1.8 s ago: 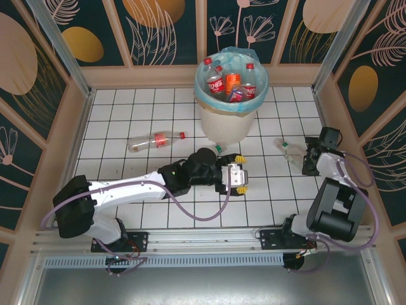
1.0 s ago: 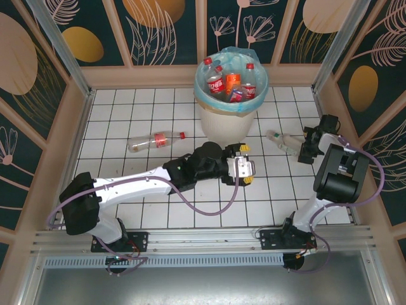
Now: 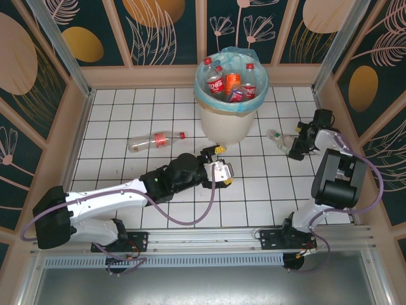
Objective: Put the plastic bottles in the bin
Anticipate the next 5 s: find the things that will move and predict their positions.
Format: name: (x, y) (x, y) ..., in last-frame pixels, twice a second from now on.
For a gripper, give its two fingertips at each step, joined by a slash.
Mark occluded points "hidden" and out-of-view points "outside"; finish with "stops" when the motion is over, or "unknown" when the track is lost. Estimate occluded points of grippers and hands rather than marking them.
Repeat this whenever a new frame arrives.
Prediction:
clear bottle with white cap: (287, 144) (288, 142) (272, 99) (256, 55) hidden hidden (233, 91) stops
robot's left gripper: (225, 151)/(232, 173) (216, 151)/(224, 172) (193, 135)/(210, 153) (168, 120)/(192, 130) (152, 123)/(176, 132) (143, 127)/(168, 134) (147, 132)/(172, 137) (136, 131)/(161, 132) (138, 126)/(162, 123) (128, 139)/(143, 125) (134, 148)/(140, 127)
robot's right gripper: (296, 132)/(290, 152) (294, 139)/(290, 153) (306, 102)/(307, 115) (253, 46)/(268, 51) (212, 72)/(237, 66) (219, 53)/(240, 51) (231, 80)/(241, 80) (225, 62)/(244, 63) (215, 109)/(233, 107) (198, 143)/(214, 139) (195, 141)/(211, 137)

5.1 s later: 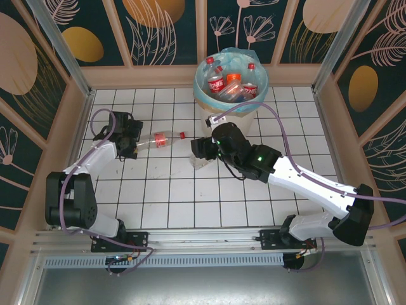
clear bottle with red label and cap: (155, 141) (154, 141) (154, 140) (160, 101) (179, 36) (225, 60) (238, 71) (232, 69) (224, 69) (213, 71) (211, 71)
robot's left gripper: (135, 149)/(140, 128) (141, 155)/(141, 134) (141, 149)/(142, 137) (108, 89)/(112, 79) (160, 20)/(173, 15) (219, 37)/(233, 39) (235, 59)/(247, 64) (235, 69)/(246, 75) (212, 49)/(226, 51) (203, 57)/(225, 58) (194, 49)/(214, 47)
robot's right gripper: (195, 141)/(212, 136) (199, 137)/(216, 133) (207, 134)/(224, 130) (221, 126)/(238, 123) (273, 110)/(292, 111) (276, 113)/(294, 115) (268, 116)/(287, 117) (267, 116)/(286, 117) (265, 118)/(285, 119) (260, 119)/(280, 119) (258, 120)/(278, 120)

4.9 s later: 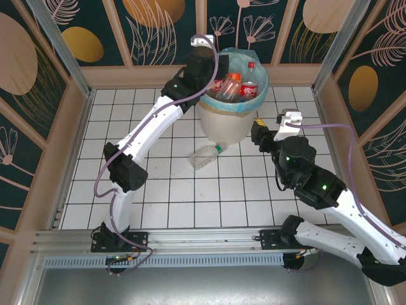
clear bottle with white cap: (228, 90) (228, 90) (226, 90) (229, 91) (239, 93) stops
clear bottle with red label and cap: (212, 71) (208, 72) (207, 73) (211, 80) (219, 90) (221, 91) stops
white bin with blue liner: (230, 97) (230, 97) (230, 97) (231, 98) (235, 102) stops
robot's left gripper: (199, 56)/(220, 56) (179, 37)/(194, 32) (190, 45)/(200, 40) (199, 52)/(208, 49) (207, 63)/(216, 62) (208, 64)/(216, 63) (203, 68)/(216, 68) (196, 65)/(216, 64) (175, 61)/(197, 60) (152, 92)/(174, 91) (146, 92)/(169, 90)
robot's right gripper: (259, 119)/(279, 120) (251, 122)/(270, 122) (245, 125)/(263, 124) (244, 126)/(262, 125) (244, 126)/(262, 125) (243, 126)/(261, 125) (242, 126)/(260, 125) (246, 117)/(264, 116) (241, 81)/(256, 81) (238, 87)/(249, 87) (225, 76)/(244, 73)

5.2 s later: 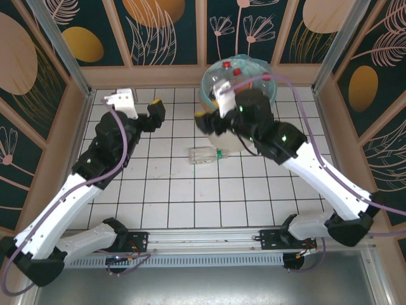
clear bottle with green neck band: (208, 154) (208, 154) (203, 149) (196, 141) (196, 123) (213, 76) (221, 91) (221, 92) stops
robot's left gripper: (134, 101)/(158, 99) (132, 140)/(155, 146) (137, 142)/(160, 151) (132, 141)/(156, 150) (130, 127)/(155, 136) (133, 116)/(157, 125) (134, 120)/(157, 128) (136, 120)/(159, 127) (136, 122)/(160, 128) (106, 138)/(133, 131) (92, 163)/(114, 151)
robot's right gripper: (198, 113)/(213, 102) (196, 164)/(207, 145) (199, 168)/(208, 148) (198, 165)/(204, 151) (179, 120)/(186, 110) (209, 77)/(221, 67) (215, 95)/(235, 80) (213, 91)/(222, 84) (215, 93)/(229, 86) (279, 88)/(304, 88) (295, 147)/(313, 155)

